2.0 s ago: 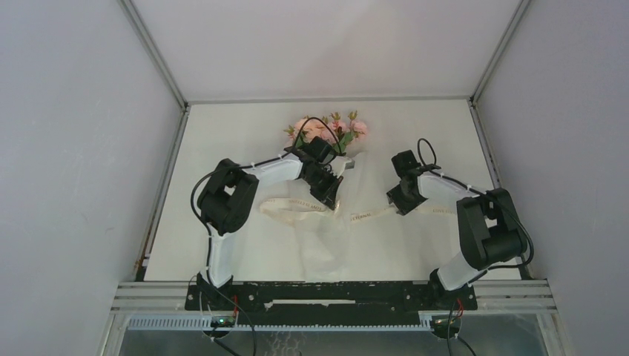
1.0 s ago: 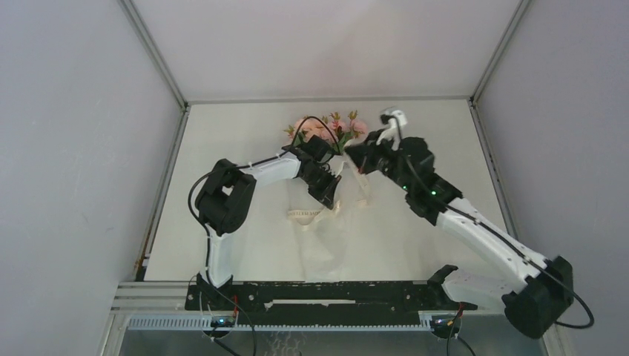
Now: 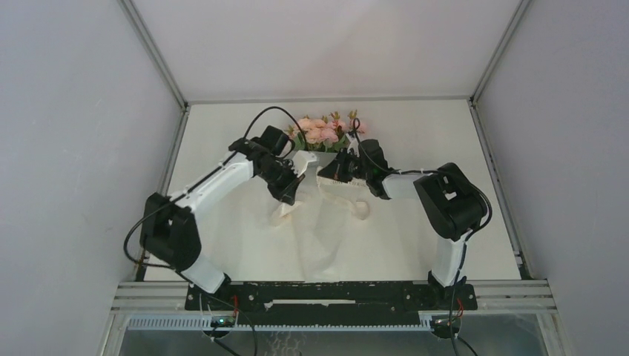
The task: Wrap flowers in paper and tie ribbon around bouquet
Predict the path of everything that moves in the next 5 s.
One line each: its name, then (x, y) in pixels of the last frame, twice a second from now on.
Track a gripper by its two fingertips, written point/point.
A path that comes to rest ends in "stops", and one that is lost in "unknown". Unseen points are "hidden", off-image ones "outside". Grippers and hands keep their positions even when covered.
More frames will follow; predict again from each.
robot's left gripper: (294, 204)/(294, 204) (323, 179)/(323, 179) (329, 169)/(329, 169) (326, 168)/(326, 168) (326, 169)/(326, 169) (299, 155)/(307, 162) (308, 175)/(317, 184) (306, 185)/(306, 185) (309, 185)/(309, 185) (302, 187)/(303, 188) (312, 198)/(314, 213)
robot's right gripper: (318, 173)/(318, 173) (308, 180)/(316, 182) (335, 178)/(342, 179) (332, 182)/(341, 180) (332, 175)/(332, 175) (340, 178)/(340, 178) (345, 186)/(345, 186) (341, 173)/(341, 173) (345, 165)/(345, 165) (343, 180)/(343, 180) (341, 184)/(341, 184)

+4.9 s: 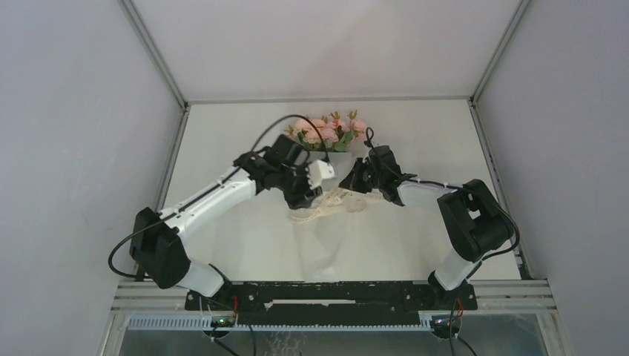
cream ribbon: (332, 202) (329, 199) (326, 197) (324, 196) (323, 196) (322, 196) (318, 197) (314, 197) stops
robot's left gripper: (307, 193)/(310, 206) (313, 192)/(313, 214) (262, 171)/(277, 190) (303, 186)/(306, 206) (304, 187)/(306, 194) (314, 187)/(314, 187) (312, 190)/(312, 190) (314, 192)/(314, 192) (312, 191)/(314, 196) (278, 172)/(291, 184) (274, 185)/(285, 194)
robot's right gripper: (341, 185)/(341, 185) (341, 185)/(341, 185) (340, 186)/(340, 186) (336, 186)/(336, 186) (336, 188)/(336, 188) (341, 177)/(349, 180) (327, 203)/(331, 206) (326, 196)/(334, 202) (332, 202)/(332, 202) (329, 212)/(329, 212) (330, 213)/(330, 213)

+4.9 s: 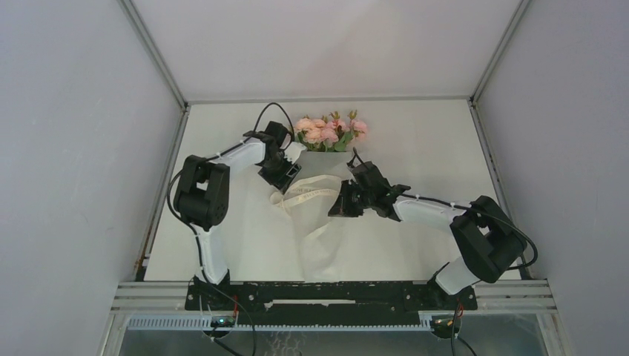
cream ribbon: (310, 196) (311, 197) (312, 197) (311, 195) (315, 184) (311, 188) (310, 187) (310, 186) (312, 185) (316, 191) (316, 193)
robot's left gripper: (274, 184)/(285, 193) (270, 177)/(282, 187) (274, 196)/(275, 197) (279, 185)/(279, 185) (262, 160)/(262, 160) (254, 164)/(254, 164) (268, 165)/(268, 165) (273, 167)/(273, 167) (279, 174)/(279, 174) (261, 178)/(271, 196) (253, 182)/(259, 201)
robot's right gripper: (330, 213)/(330, 213) (332, 212)/(332, 212) (333, 213)/(333, 213) (331, 214)/(331, 214) (368, 175)/(368, 175) (369, 178)/(369, 178) (334, 177)/(334, 177) (315, 157)/(315, 157) (311, 156)/(311, 156) (319, 156)/(319, 156) (327, 159)/(327, 159)

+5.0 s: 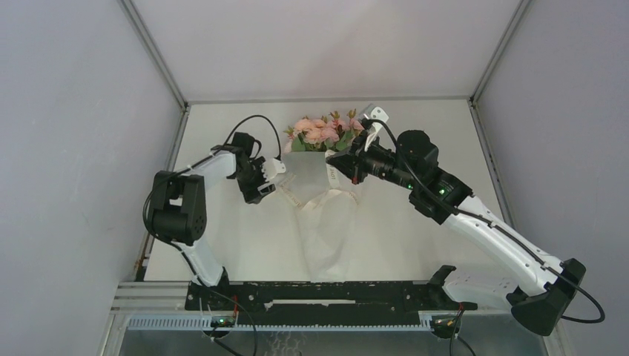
cream ribbon: (316, 193) (312, 194) (311, 192) (312, 193) (326, 190) (332, 206) (322, 201) (317, 198) (326, 197) (336, 200) (344, 200)
robot's left gripper: (253, 184)/(259, 202) (253, 197)/(253, 197) (259, 178)/(259, 178) (263, 180)/(263, 180) (179, 202)/(179, 202) (170, 199)/(170, 199) (264, 127)/(264, 127) (268, 136)/(268, 136) (255, 138)/(255, 138) (232, 209)/(252, 230) (273, 199)/(289, 220)
robot's right gripper: (327, 158)/(327, 158) (331, 156)/(331, 156) (337, 151)/(337, 151) (320, 150)/(320, 150) (503, 184)/(503, 184) (485, 180)/(485, 180) (433, 159)/(454, 178) (308, 200)/(324, 176) (282, 192)/(284, 189) (296, 183)/(296, 183) (301, 184)/(301, 184)

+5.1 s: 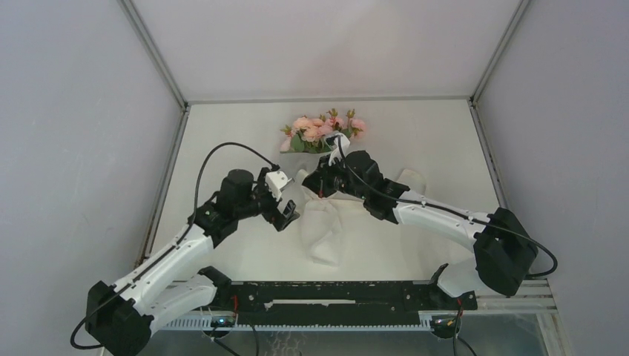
cream ribbon: (346, 200) (349, 201) (351, 201) (355, 202) (355, 202) (338, 200) (311, 197) (300, 199) stops
robot's left gripper: (283, 193)/(299, 214) (307, 184)/(318, 195) (316, 183)/(316, 183) (315, 187)/(315, 187) (314, 189)/(314, 189) (314, 200)/(314, 200) (314, 208)/(314, 208) (314, 207)/(314, 207) (313, 206)/(313, 206) (312, 205)/(313, 206) (279, 185)/(273, 212)
robot's right gripper: (302, 182)/(302, 182) (305, 178)/(305, 178) (320, 180)/(331, 179) (395, 182)/(410, 187) (399, 188)/(399, 188) (248, 103)/(248, 103) (239, 147)/(239, 147) (251, 161)/(275, 153) (306, 201)/(325, 197) (307, 206)/(307, 206) (316, 200)/(316, 200)

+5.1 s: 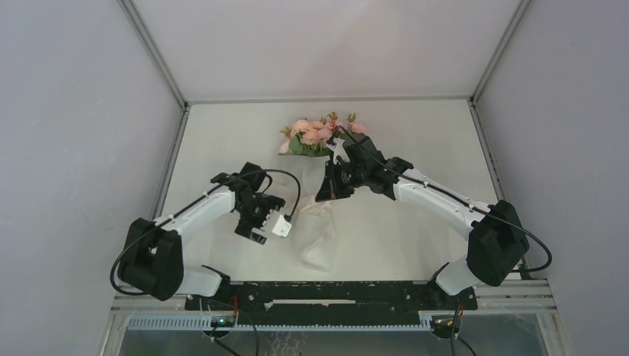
cream ribbon: (303, 205) (304, 204) (308, 208) (317, 225) (339, 228) (355, 232) (349, 234) stops
robot's left gripper: (268, 211)/(255, 235) (252, 224)/(252, 225) (275, 211)/(275, 211) (318, 251)/(318, 251) (390, 249)/(390, 249) (351, 237)/(346, 265) (296, 184)/(306, 208) (301, 183)/(312, 202) (310, 187)/(310, 187) (305, 188)/(305, 188) (304, 187)/(304, 187)
robot's right gripper: (317, 199)/(317, 199) (318, 198)/(318, 198) (321, 190)/(321, 190) (322, 181)/(322, 181) (321, 182)/(321, 182) (321, 186)/(321, 186) (313, 186)/(313, 186) (301, 188)/(301, 188) (300, 181)/(300, 181) (313, 191)/(316, 189) (307, 208)/(311, 205)

